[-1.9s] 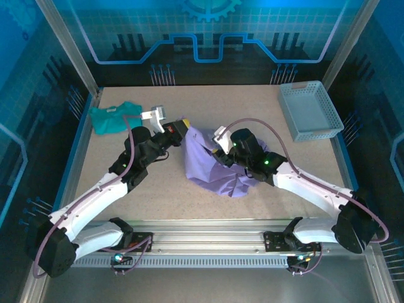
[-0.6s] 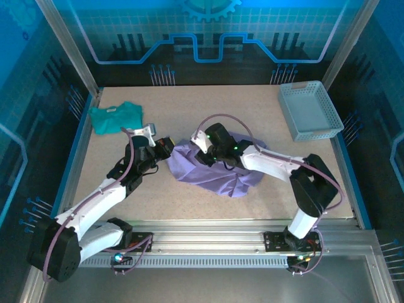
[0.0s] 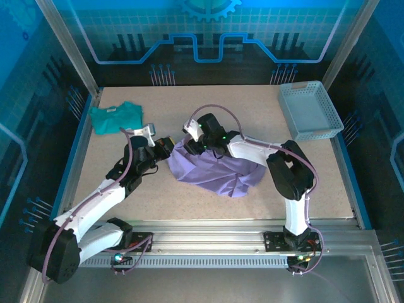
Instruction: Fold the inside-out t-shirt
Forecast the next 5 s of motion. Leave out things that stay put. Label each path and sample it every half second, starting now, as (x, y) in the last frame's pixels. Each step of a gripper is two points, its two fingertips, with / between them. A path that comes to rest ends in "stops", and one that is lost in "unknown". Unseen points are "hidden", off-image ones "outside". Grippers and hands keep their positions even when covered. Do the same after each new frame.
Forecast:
robot's left gripper: (172, 140)/(172, 140) (167, 137)/(168, 137) (163, 129)/(172, 126) (182, 148)/(190, 149) (183, 142)/(196, 146) (189, 132)/(193, 134) (195, 135)/(195, 135) (176, 126)/(185, 127) (164, 149)/(180, 149) (198, 157)/(208, 153) (196, 146)/(202, 142)
robot's right gripper: (187, 146)/(193, 139) (197, 142)/(197, 142) (199, 136)/(199, 136) (201, 136)/(201, 136) (201, 132)/(202, 132) (208, 133)/(208, 133) (212, 131)/(212, 131) (204, 133)/(204, 133) (203, 128)/(203, 128) stops

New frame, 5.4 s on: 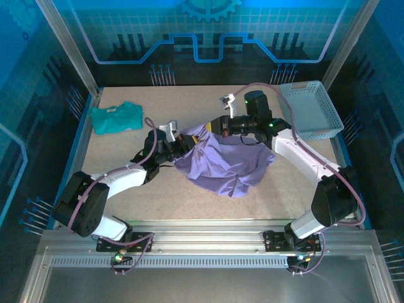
robot's left gripper: (196, 140)/(196, 140) (194, 145)/(194, 145) (193, 146)/(193, 146) (192, 146)/(193, 146) (189, 148)/(189, 148) (186, 151)/(187, 151) (177, 148)/(185, 150) (193, 141)/(200, 145) (199, 144)/(199, 144) (184, 149)/(185, 149) (188, 146)/(188, 146)
robot's right gripper: (207, 127)/(207, 127) (215, 130)/(219, 129) (215, 144)/(225, 136) (204, 144)/(204, 143) (216, 132)/(216, 132) (206, 128)/(206, 128) (207, 129)/(207, 129) (207, 130)/(207, 130) (209, 130)/(209, 130) (212, 125)/(212, 125) (214, 128)/(222, 124)

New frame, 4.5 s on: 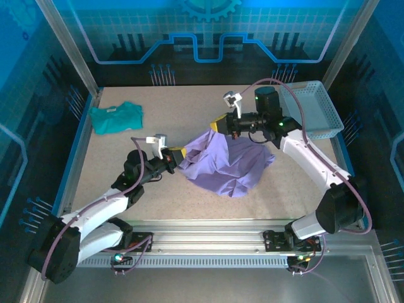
robot's left gripper: (184, 149)/(185, 149) (188, 146)/(188, 146) (191, 146)/(191, 146) (189, 146)/(189, 146) (173, 140)/(177, 141) (180, 152)/(188, 155) (192, 155)/(198, 158) (196, 158)/(203, 161) (191, 149)/(198, 150) (196, 149)/(198, 149) (195, 146)/(195, 146)
robot's right gripper: (211, 125)/(211, 125) (214, 129)/(222, 124) (205, 167)/(220, 155) (206, 149)/(206, 149) (197, 150)/(197, 150) (198, 145)/(198, 145) (199, 143)/(199, 143) (200, 142)/(200, 142) (200, 142)/(200, 142) (200, 142)/(200, 142) (207, 137)/(213, 135)

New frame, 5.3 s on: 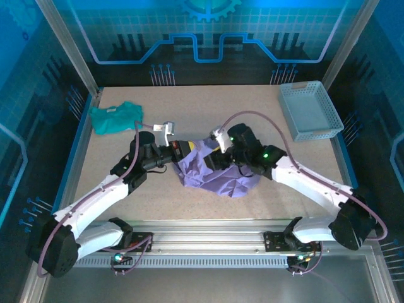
robot's left gripper: (193, 144)/(193, 144) (184, 139)/(184, 139) (176, 137)/(176, 137) (175, 139)/(175, 139) (176, 139)/(176, 138) (176, 139)/(176, 139) (165, 141)/(165, 141) (160, 149)/(168, 146) (182, 154)/(187, 157) (185, 154)/(192, 159) (189, 149)/(195, 154)
robot's right gripper: (206, 158)/(214, 152) (204, 155)/(204, 155) (204, 145)/(204, 145) (201, 155)/(201, 153) (203, 161)/(210, 156) (196, 160)/(203, 157) (196, 153)/(196, 153) (195, 158)/(195, 158) (195, 154)/(195, 153) stops

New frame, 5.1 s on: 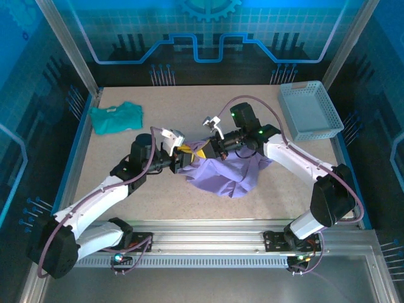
robot's left gripper: (191, 150)/(194, 153) (191, 150)/(192, 150) (191, 158)/(191, 158) (190, 153)/(190, 153) (192, 158)/(193, 158) (193, 160)/(195, 160) (195, 161)/(195, 161) (194, 154)/(194, 154) (194, 154)/(194, 154) (182, 152)/(186, 151) (184, 157)/(191, 159)
robot's right gripper: (198, 154)/(198, 153) (201, 146)/(202, 146) (206, 144)/(208, 142) (192, 167)/(198, 160) (201, 157)/(201, 157) (203, 161)/(203, 161) (210, 152)/(210, 152) (217, 147)/(221, 143) (200, 162)/(204, 152) (201, 154)/(201, 154) (204, 151)/(204, 151)

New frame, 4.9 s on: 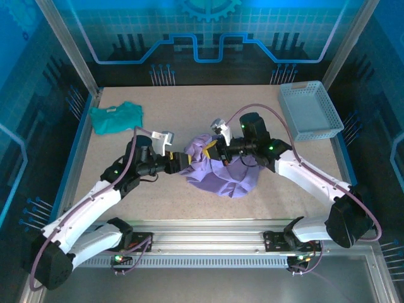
robot's left gripper: (182, 156)/(191, 158) (189, 157)/(189, 157) (192, 153)/(192, 153) (192, 153)/(192, 153) (182, 146)/(183, 146) (175, 146)/(175, 146) (174, 152)/(186, 155) (197, 147)/(200, 149) (206, 148)/(206, 148) (204, 147)/(205, 147) (192, 148)/(195, 148)
robot's right gripper: (204, 151)/(204, 151) (205, 150)/(205, 150) (209, 152)/(214, 146) (205, 151)/(208, 147) (214, 139)/(214, 139) (213, 138)/(213, 138) (210, 141)/(210, 141) (212, 148)/(212, 148) (217, 160)/(227, 155) (214, 166)/(214, 166) (206, 160)/(206, 160)

